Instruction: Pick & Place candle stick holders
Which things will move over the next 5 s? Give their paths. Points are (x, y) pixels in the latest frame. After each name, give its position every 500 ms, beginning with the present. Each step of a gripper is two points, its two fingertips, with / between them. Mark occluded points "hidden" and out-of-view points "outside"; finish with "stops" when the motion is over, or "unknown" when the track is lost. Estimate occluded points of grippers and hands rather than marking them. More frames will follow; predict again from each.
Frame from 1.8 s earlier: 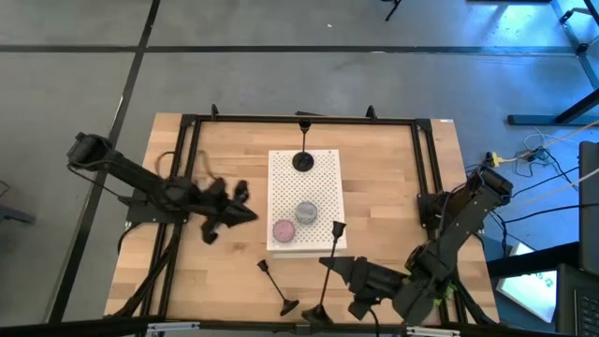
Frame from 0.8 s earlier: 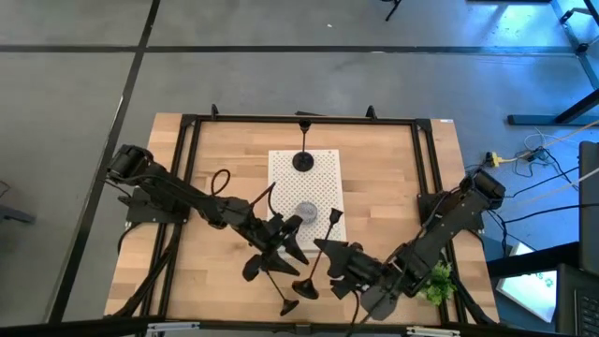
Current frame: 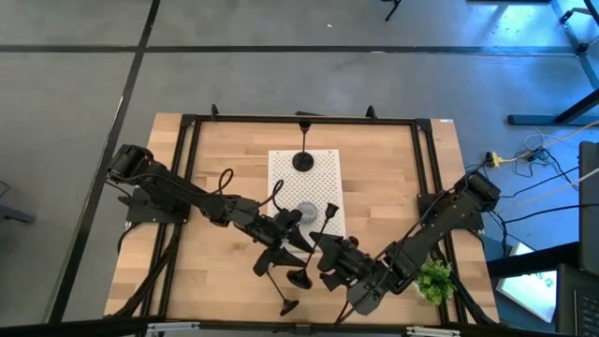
black candlestick holder: (314, 247) (310, 243) (308, 243) (307, 247) (306, 250) (304, 252) (300, 253) (285, 251) (287, 228) (294, 196) (301, 169)
robot's left gripper: (314, 253)/(306, 265) (313, 253)/(307, 265) (312, 255)/(311, 256) (311, 255)/(311, 256) (309, 260)/(309, 261) (311, 258)/(310, 258) (305, 261)/(305, 261) (292, 258)/(291, 259) (293, 225)/(292, 226) (299, 180)/(299, 180) (308, 165)/(308, 165)
robot's right gripper: (311, 232)/(311, 232) (307, 224)/(307, 224) (308, 225)/(308, 225) (303, 234)/(301, 230) (304, 248)/(308, 235) (307, 269)/(315, 247) (323, 301)/(333, 274) (336, 312)/(324, 280) (376, 254)/(366, 224) (383, 239)/(368, 214) (373, 223)/(362, 201)

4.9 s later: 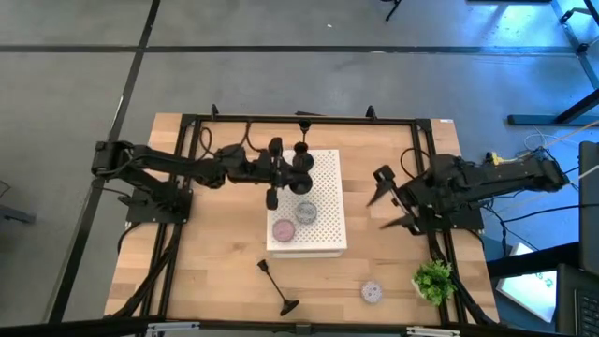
robot's right gripper: (380, 230)/(366, 209) (376, 220)/(363, 200) (370, 212)/(357, 193) stops

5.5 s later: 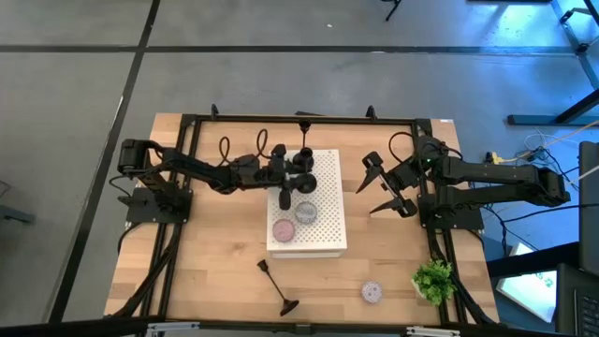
robot's left gripper: (312, 171)/(313, 177) (311, 172)/(312, 178) (308, 174)/(309, 180) (307, 173)/(308, 179) (307, 174)/(308, 179) (307, 174)/(308, 180) (306, 174)/(307, 179) (303, 174)/(304, 179) (296, 174)/(297, 176) stops
robot's right gripper: (370, 212)/(356, 193) (370, 212)/(356, 193) (371, 214)/(357, 195) (371, 214)/(357, 195) (371, 214)/(357, 195) (371, 214)/(357, 195) (370, 214)/(356, 194) (352, 205)/(342, 186) (349, 206)/(340, 186) (331, 182)/(331, 168) (320, 186)/(320, 186)

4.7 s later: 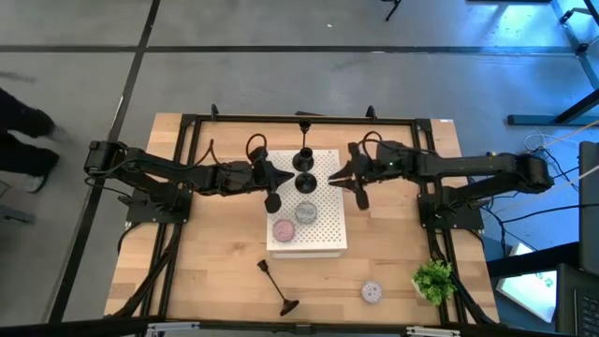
robot's left gripper: (294, 175)/(294, 175) (292, 176)/(292, 176) (290, 176)/(290, 176) (291, 176)/(291, 176) (291, 176)/(291, 176) (291, 176)/(291, 176) (291, 177)/(291, 177) (290, 181)/(290, 181) (288, 180)/(288, 180) (288, 182)/(288, 182) (277, 204)/(277, 204)
robot's right gripper: (328, 183)/(328, 178) (317, 187)/(317, 187) (317, 180)/(317, 180) (316, 182)/(316, 182) (314, 181)/(314, 181) (314, 180)/(314, 180) (311, 181)/(311, 181) (313, 178)/(313, 178) (318, 176)/(318, 176) (326, 180)/(326, 180) (327, 194)/(327, 194)

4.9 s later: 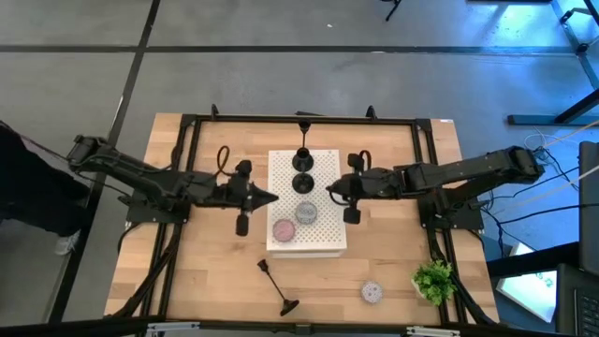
robot's left gripper: (279, 197)/(279, 197) (276, 216)/(276, 216) (280, 208)/(280, 208) (285, 185)/(285, 185) (288, 187)/(288, 187) (289, 185)/(289, 185) (292, 189)/(292, 189) (292, 183)/(292, 183) stops
robot's right gripper: (327, 189)/(327, 189) (328, 217)/(328, 217) (332, 230)/(332, 230) stops

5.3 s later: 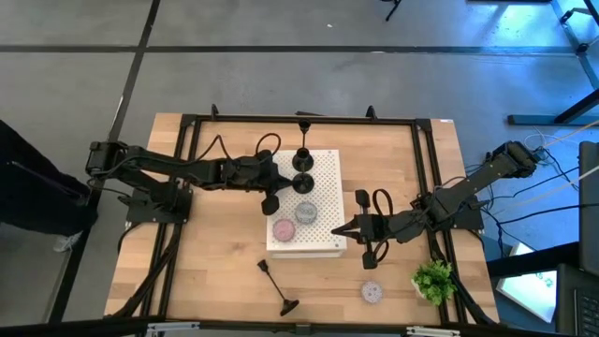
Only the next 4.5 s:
robot's left gripper: (294, 183)/(294, 183) (293, 184)/(293, 184) (293, 184)/(293, 184) (292, 184)/(292, 184) (283, 190)/(283, 190) (255, 271)/(255, 271) stops
robot's right gripper: (332, 232)/(332, 232) (332, 232)/(332, 232) (332, 232)/(332, 232) (332, 233)/(332, 233) (334, 237)/(334, 237) (343, 261)/(343, 261) (354, 303)/(354, 301) (378, 319)/(374, 301) (375, 309)/(373, 284) (376, 310)/(374, 284)

